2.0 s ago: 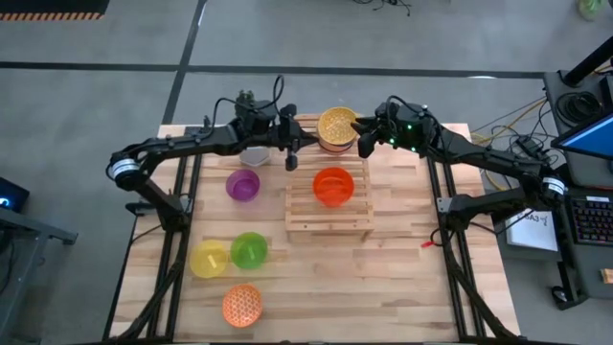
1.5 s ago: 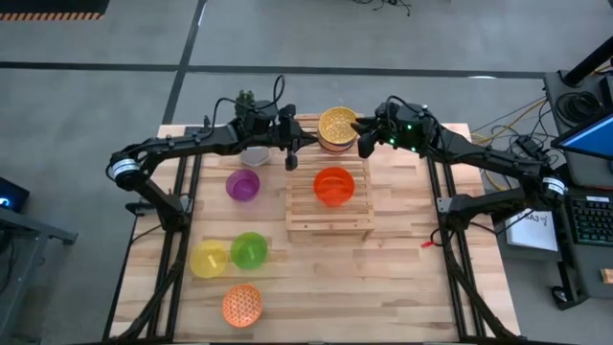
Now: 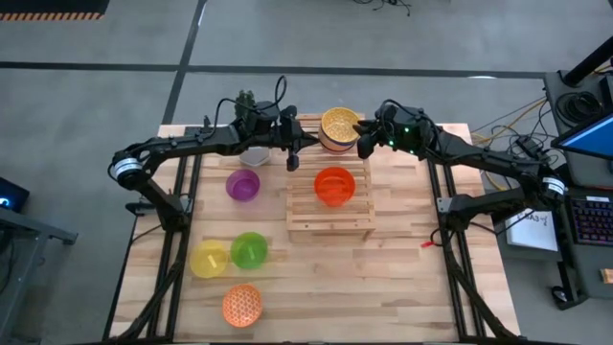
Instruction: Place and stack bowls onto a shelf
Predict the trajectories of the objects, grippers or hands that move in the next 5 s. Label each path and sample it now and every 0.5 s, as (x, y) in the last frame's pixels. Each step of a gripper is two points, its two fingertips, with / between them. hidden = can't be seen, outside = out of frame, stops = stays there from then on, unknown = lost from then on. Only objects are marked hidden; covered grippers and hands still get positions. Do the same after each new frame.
purple plastic bowl: (242, 185) (242, 185) (242, 185) (242, 185) (242, 185) (242, 185) (242, 185) (242, 185) (243, 185) (249, 186) (262, 185)
robot's left gripper: (318, 141)/(318, 141) (319, 141)/(319, 141) (321, 138)/(321, 138) (320, 140)/(320, 140) (322, 138)/(322, 138) (321, 139)/(321, 139) (301, 149)/(301, 149) (271, 182)/(271, 182) (243, 196)/(244, 200) (249, 196)/(250, 202) (251, 197)/(251, 197)
robot's right gripper: (353, 125)/(357, 122) (353, 126)/(357, 123) (353, 125)/(357, 122) (353, 123)/(356, 120) (360, 119)/(363, 115) (359, 121)/(363, 118) (355, 130)/(358, 126) (348, 159)/(350, 153) (347, 168)/(348, 162) (348, 170)/(348, 164) (348, 179)/(349, 173)

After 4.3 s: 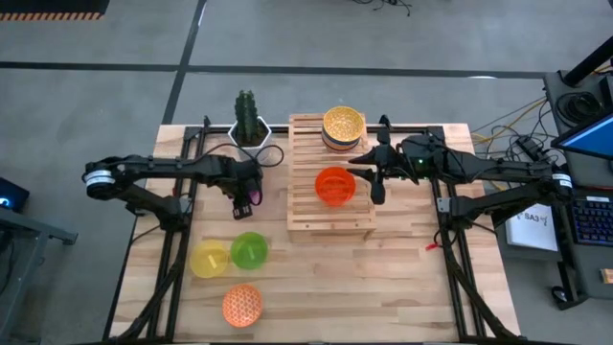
purple plastic bowl: (243, 186) (257, 186) (270, 185) (285, 185) (305, 182) (326, 180) (334, 181) stops
robot's left gripper: (247, 195)/(248, 202) (250, 199)/(251, 201) (249, 200)/(249, 200) (281, 197)/(281, 197) (318, 194)/(318, 194) (327, 196)/(327, 196) (328, 193)/(327, 198) (319, 187)/(317, 196) (303, 183)/(301, 192) (296, 186)/(295, 194) (284, 195)/(283, 203)
robot's right gripper: (347, 169)/(348, 162) (348, 173)/(348, 167) (348, 185)/(348, 178) (353, 194)/(353, 187) (364, 212)/(364, 205) (366, 218)/(366, 211) (365, 218)/(364, 212) (355, 208)/(355, 201) (336, 191)/(337, 185) (337, 192)/(339, 186) (347, 189)/(348, 185)

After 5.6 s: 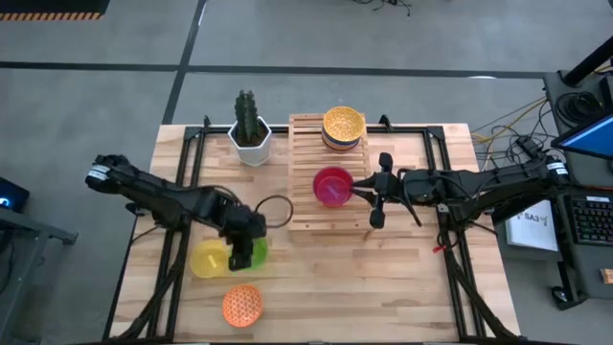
orange patterned bowl: (242, 306) (242, 306) (242, 306) (242, 306) (241, 312) (256, 274) (273, 211) (289, 146) (303, 117) (292, 133) (278, 160)
robot's left gripper: (252, 247)/(252, 254) (237, 285)/(238, 293) (236, 290)/(237, 300) (241, 285)/(242, 295) (241, 292)/(241, 293) (254, 261)/(254, 261) (267, 169)/(267, 170) (277, 108)/(277, 108) (294, 93)/(294, 94) (284, 114)/(284, 114) (265, 146)/(265, 146)
robot's right gripper: (348, 189)/(349, 186) (346, 199)/(346, 195) (347, 204)/(346, 201) (346, 204)/(346, 201) (347, 204)/(347, 201) (351, 206)/(351, 203) (360, 204)/(360, 200) (362, 206)/(362, 202) (362, 206)/(362, 203) (354, 173)/(355, 170) (324, 186)/(323, 175)

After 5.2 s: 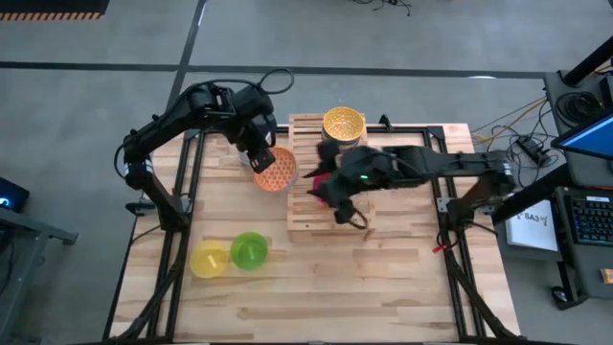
orange patterned bowl: (276, 170) (272, 183) (271, 186) (272, 187) (275, 185) (281, 175) (290, 160) (318, 133) (339, 117) stops
robot's left gripper: (267, 154)/(267, 154) (265, 169)/(265, 169) (267, 170)/(268, 170) (270, 170)/(271, 170) (274, 165)/(275, 172) (277, 158)/(277, 171) (264, 136)/(266, 152) (253, 125)/(256, 141) stops
robot's right gripper: (309, 190)/(306, 178) (291, 197)/(286, 187) (290, 202)/(284, 192) (286, 203)/(286, 202) (290, 203)/(289, 203) (291, 202)/(291, 202) (299, 191)/(299, 191) (336, 131)/(336, 131) (341, 136)/(341, 136) stops

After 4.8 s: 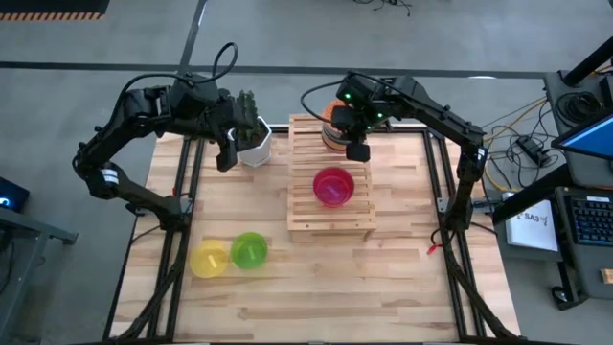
robot's left gripper: (253, 129)/(256, 145) (254, 129)/(256, 145) (266, 148)/(267, 164) (295, 154)/(296, 168) (312, 153)/(313, 154) (317, 143)/(317, 143) (320, 142)/(320, 142) (320, 141)/(320, 141) (322, 138)/(322, 138) stops
robot's right gripper: (341, 137)/(341, 137) (342, 137)/(342, 131) (349, 148)/(348, 143) (366, 136)/(366, 136) (370, 141)/(370, 141) (374, 128)/(374, 128) (361, 133)/(361, 133) (361, 132)/(361, 132) (361, 134)/(361, 134) (365, 134)/(365, 134) (369, 135)/(369, 135)

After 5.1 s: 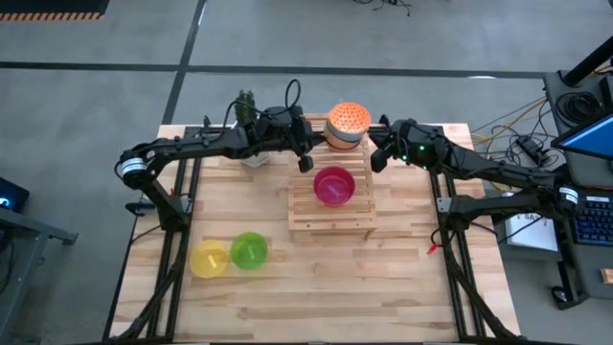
robot's left gripper: (326, 138)/(326, 138) (324, 138)/(324, 138) (322, 130)/(322, 130) (325, 122)/(325, 122) (321, 134)/(321, 134) (327, 136)/(327, 136) (323, 136)/(323, 136) (321, 142)/(321, 142) (328, 131)/(328, 131) stops
robot's right gripper: (369, 135)/(369, 135) (370, 119)/(371, 119) (352, 124)/(352, 124) (350, 125)/(350, 125) (362, 127)/(362, 127) (360, 134)/(360, 134) (364, 134)/(364, 134) (367, 153)/(367, 153) (368, 147)/(368, 147) (364, 149)/(364, 149) (358, 143)/(358, 143)

